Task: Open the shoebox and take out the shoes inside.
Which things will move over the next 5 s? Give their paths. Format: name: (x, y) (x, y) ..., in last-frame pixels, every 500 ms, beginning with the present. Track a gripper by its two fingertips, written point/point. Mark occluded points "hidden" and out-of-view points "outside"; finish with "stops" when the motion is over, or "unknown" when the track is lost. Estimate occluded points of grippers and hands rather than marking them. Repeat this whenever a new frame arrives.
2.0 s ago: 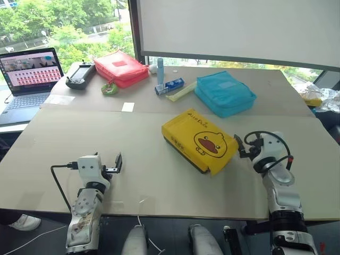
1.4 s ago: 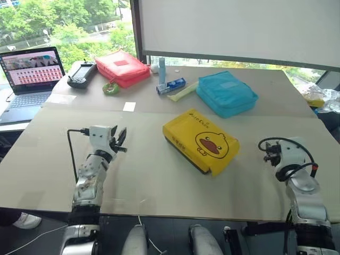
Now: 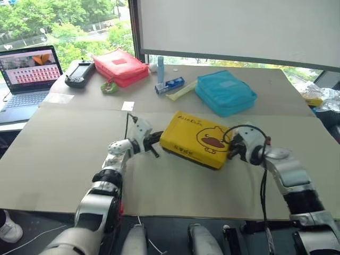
yellow duck shoebox: (195, 140) (149, 147) (149, 147) (160, 149) (178, 155) (178, 156) (173, 156) (168, 145) (165, 135) (161, 129) (168, 143)
left gripper: (162, 132)/(164, 133) (106, 157)/(108, 158) (101, 148)/(103, 149) (114, 136)/(116, 137) (140, 146)/(142, 148) (119, 129)/(124, 136) (118, 133)/(126, 158) (113, 138)/(121, 164) (109, 146)/(117, 172) (113, 151)/(121, 177) (114, 148)/(122, 173)
right gripper: (227, 147)/(228, 145) (185, 148)/(187, 146) (187, 148)/(188, 146) (196, 146)/(197, 144) (210, 148)/(211, 146) (246, 147)/(248, 145) (213, 169)/(214, 167) (191, 142)/(192, 140) (179, 124)/(180, 123) (179, 72)/(181, 70) (195, 109)/(196, 107)

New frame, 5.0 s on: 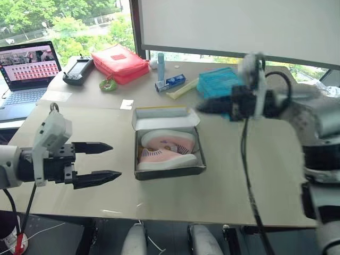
yellow duck shoebox: (168, 143) (165, 142) (164, 142) (163, 142) (159, 140) (157, 135) (153, 127) (153, 130) (156, 134) (155, 135) (149, 136)
pink shoe: (166, 160) (163, 158) (161, 158) (160, 157) (156, 149) (154, 138) (150, 124) (151, 118) (178, 108) (222, 101) (215, 122)
pink shoe: (168, 141) (165, 140) (164, 140) (163, 140) (160, 137) (160, 132) hidden (154, 132) (156, 133) (156, 133) (150, 134)
left gripper: (114, 148)/(122, 173) (116, 149)/(124, 174) (116, 152)/(125, 176) (116, 150)/(125, 175) (117, 150)/(126, 174) (118, 150)/(127, 174) (120, 148)/(128, 173) (123, 147)/(130, 172) (124, 145)/(131, 169) (124, 144)/(131, 169) (120, 143)/(127, 168)
right gripper: (195, 109)/(196, 107) (188, 156)/(185, 132) (189, 160)/(183, 138) (180, 162)/(180, 151) (176, 155)/(176, 145) (175, 146)/(175, 138) (172, 136)/(171, 128) (174, 132)/(173, 124) (197, 123)/(197, 116) (234, 112)/(238, 102) (221, 118)/(230, 99)

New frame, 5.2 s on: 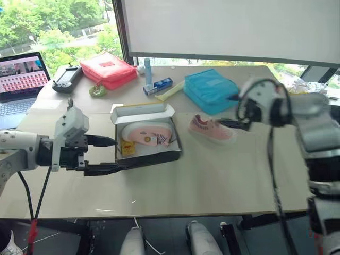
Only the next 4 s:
yellow duck shoebox: (147, 137) (147, 137) (148, 137) (148, 138) (141, 140) (148, 140) stops
pink shoe: (212, 130) hidden hidden hidden (214, 130) (222, 133) stops
pink shoe: (148, 134) (148, 136) (149, 138) (149, 140) (144, 131) (171, 76) (192, 96) (209, 139) (219, 165)
left gripper: (118, 143)/(126, 167) (106, 139)/(118, 160) (98, 137)/(114, 158) (94, 137)/(112, 156) (97, 138)/(114, 157) (103, 138)/(118, 157) (104, 137)/(119, 155) (103, 136)/(118, 154) (97, 130)/(113, 146)
right gripper: (216, 121)/(227, 98) (181, 130)/(186, 111) (174, 140)/(176, 125) (167, 145)/(167, 136) (157, 132)/(160, 129) (186, 88)/(188, 85) (207, 98)/(211, 90) (223, 123)/(229, 110) (237, 127)/(246, 112)

